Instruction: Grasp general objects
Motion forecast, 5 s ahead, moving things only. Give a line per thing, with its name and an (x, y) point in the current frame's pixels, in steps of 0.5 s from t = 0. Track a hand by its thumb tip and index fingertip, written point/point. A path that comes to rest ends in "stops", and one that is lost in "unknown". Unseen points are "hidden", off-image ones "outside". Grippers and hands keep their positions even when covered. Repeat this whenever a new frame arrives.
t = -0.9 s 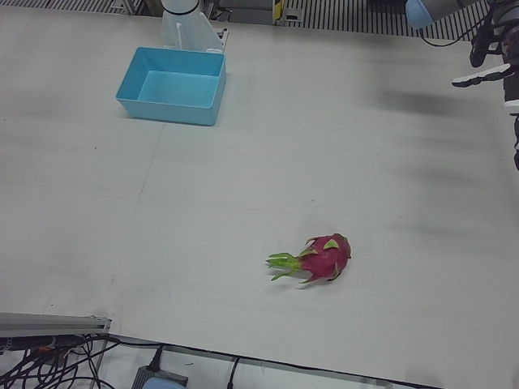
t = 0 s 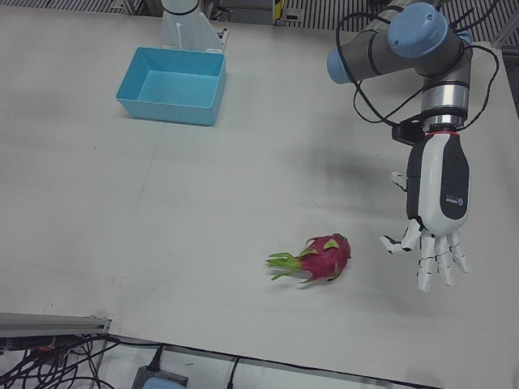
pink dragon fruit: (317, 258) (317, 258) (317, 258) (317, 258) (317, 258) (317, 259) (317, 261) (318, 259) (319, 257) (319, 254) (311, 248)
five-fingered robot hand: (394, 174)/(383, 237) (369, 203)/(342, 261) (351, 214)/(324, 270) (334, 224)/(306, 280) (328, 229)/(301, 282) (328, 230)/(302, 280) (328, 231)/(302, 278) (328, 232)/(304, 275) (327, 233)/(307, 272) (324, 231)/(307, 270) (319, 227)/(300, 263)

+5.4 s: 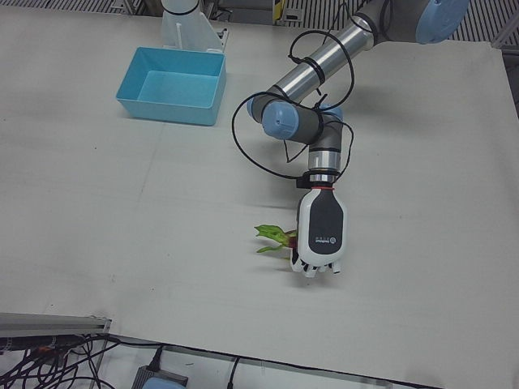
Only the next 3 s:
pink dragon fruit: (305, 242) (238, 172) (172, 101) (134, 53) (142, 41) (151, 46) (161, 69)
five-fingered robot hand: (314, 223)/(294, 256) (250, 160)/(222, 181) (186, 97)/(150, 106) (150, 54)/(109, 55) (157, 44)/(117, 39) (161, 40)/(121, 31) (162, 43)/(120, 33)

